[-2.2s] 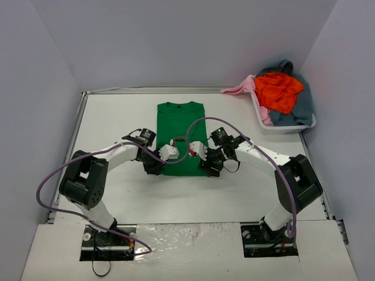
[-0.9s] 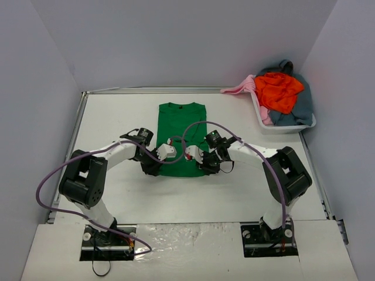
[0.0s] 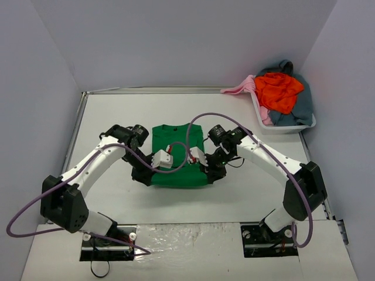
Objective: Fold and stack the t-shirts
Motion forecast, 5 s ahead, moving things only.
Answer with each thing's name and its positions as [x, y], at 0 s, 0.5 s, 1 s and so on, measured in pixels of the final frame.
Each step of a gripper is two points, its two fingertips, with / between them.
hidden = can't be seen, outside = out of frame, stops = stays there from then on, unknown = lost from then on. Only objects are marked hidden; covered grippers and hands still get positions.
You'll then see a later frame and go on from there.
green t-shirt: [179, 156] [179, 159] [179, 157] [180, 152] [177, 145] [176, 143] stops
left gripper: [151, 186]/[149, 184] [152, 184]/[150, 182] [151, 168]/[150, 166] [152, 149]/[151, 148] [150, 135]/[149, 134] [148, 139]/[150, 135] [144, 139]/[151, 120] [139, 141]/[135, 118] [128, 140]/[136, 135] stops
right gripper: [210, 183]/[209, 181] [209, 176]/[208, 175] [206, 159]/[204, 157] [204, 141]/[203, 140] [200, 133]/[198, 131] [196, 127]/[191, 119] [204, 115]/[192, 100] [191, 142]/[172, 133] [178, 160]/[162, 156] [166, 175]/[151, 176] [162, 177]/[148, 178]

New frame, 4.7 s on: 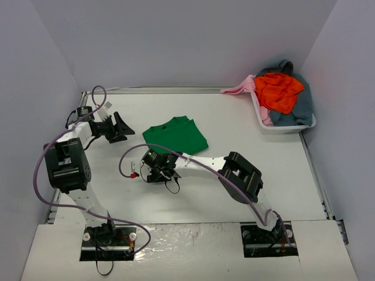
green t-shirt: [175, 141] [175, 141] [174, 140] [174, 139] [173, 138] [174, 138] [174, 138] [172, 138] [170, 139] [164, 136] [151, 131]
left gripper: [127, 139]/[135, 133] [128, 142]/[136, 136] [132, 144]/[139, 137] [136, 145]/[143, 138] [140, 147]/[146, 139] [143, 147]/[150, 140] [146, 147]/[153, 140] [146, 147]/[152, 142] [146, 147]/[149, 145] [145, 145]/[146, 143] [136, 140]/[136, 138]
right gripper: [164, 180]/[148, 181] [160, 175]/[147, 175] [157, 171]/[146, 170] [155, 167]/[144, 165] [152, 164]/[142, 160] [152, 164]/[142, 160] [152, 165]/[141, 162] [152, 171]/[139, 170] [153, 178]/[136, 181] [191, 168]/[176, 160] [221, 160]/[209, 143]

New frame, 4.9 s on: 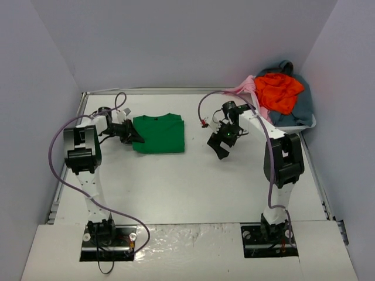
green t-shirt: [159, 134] [130, 124] [117, 124] [113, 123] [110, 122] [110, 122] [110, 122] [109, 121] [107, 119] [104, 114] [102, 112]
left gripper: [144, 142]/[144, 140] [116, 133]/[116, 131] [102, 135]/[103, 133] [92, 132]/[96, 130] [79, 124]/[88, 121] [88, 109]/[91, 107] [115, 126]/[117, 124] [114, 125]/[116, 124] [113, 124]/[115, 123] [110, 119]/[113, 118] [109, 116]/[112, 115]
right gripper: [221, 159]/[208, 143] [221, 163]/[210, 143] [221, 163]/[210, 144] [221, 164]/[210, 145] [221, 165]/[210, 145] stops

